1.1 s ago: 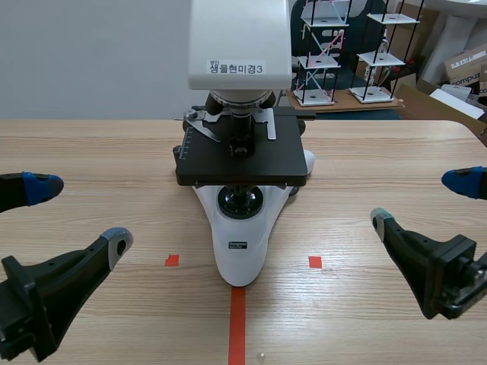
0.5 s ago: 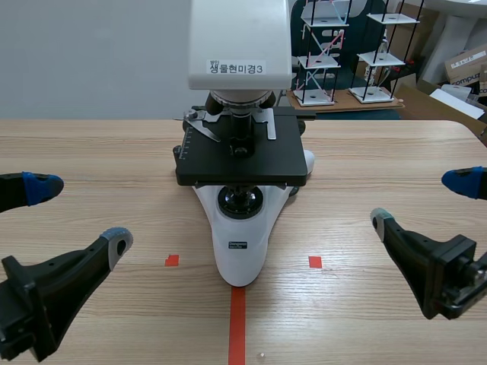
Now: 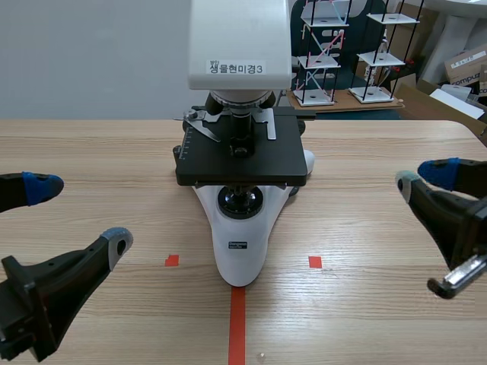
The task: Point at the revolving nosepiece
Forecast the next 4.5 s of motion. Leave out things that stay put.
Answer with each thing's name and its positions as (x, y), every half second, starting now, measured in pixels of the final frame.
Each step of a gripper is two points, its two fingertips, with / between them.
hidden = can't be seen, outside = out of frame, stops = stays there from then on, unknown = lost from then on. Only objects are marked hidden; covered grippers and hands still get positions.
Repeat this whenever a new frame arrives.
robot's right gripper: (417, 181)/(438, 171) (368, 130)/(369, 129) (335, 116)/(336, 115) (330, 105)/(331, 105) stops

